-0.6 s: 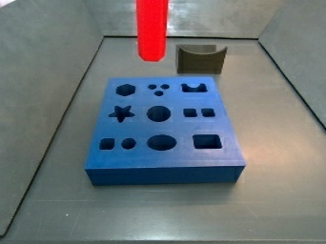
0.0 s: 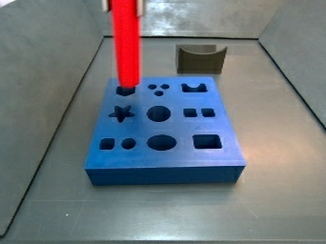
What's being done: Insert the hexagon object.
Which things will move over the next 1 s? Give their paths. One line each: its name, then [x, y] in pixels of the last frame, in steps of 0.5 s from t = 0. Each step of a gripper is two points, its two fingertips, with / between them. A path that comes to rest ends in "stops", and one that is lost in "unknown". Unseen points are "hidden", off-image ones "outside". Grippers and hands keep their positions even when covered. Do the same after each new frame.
red hexagonal peg: [126, 40] [109, 48] [114, 47]
robot gripper: [107, 12]/[140, 16] [91, 24]/[118, 30] [97, 23]/[122, 30]

